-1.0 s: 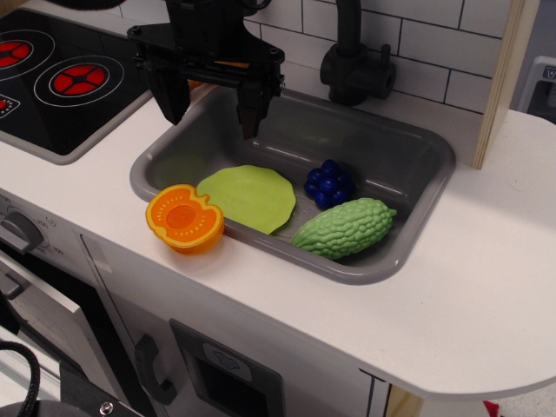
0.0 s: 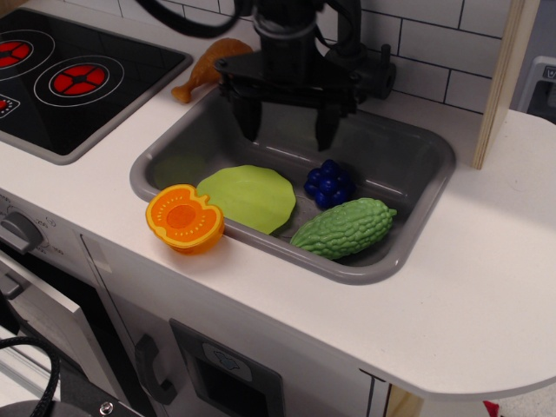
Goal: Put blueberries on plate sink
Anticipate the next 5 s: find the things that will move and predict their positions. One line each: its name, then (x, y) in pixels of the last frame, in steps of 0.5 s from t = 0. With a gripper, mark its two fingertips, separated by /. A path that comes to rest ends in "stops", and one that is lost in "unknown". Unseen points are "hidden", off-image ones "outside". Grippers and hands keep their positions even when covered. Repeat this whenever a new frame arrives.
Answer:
dark blue toy blueberry cluster: (329, 184) (329, 184) (329, 184) (332, 184) (335, 183) (329, 174) (291, 139) (249, 149) (228, 166) (224, 178) (227, 194)
black robot gripper: (251, 140)/(324, 149) (273, 152)/(342, 159) (288, 170)/(354, 175) (296, 179)/(359, 183) (308, 189)/(367, 192) (301, 181)/(359, 184) (265, 149)/(320, 150) (222, 159)/(278, 162) (201, 174)/(257, 181) (194, 173)/(254, 179) (194, 166)/(260, 171)

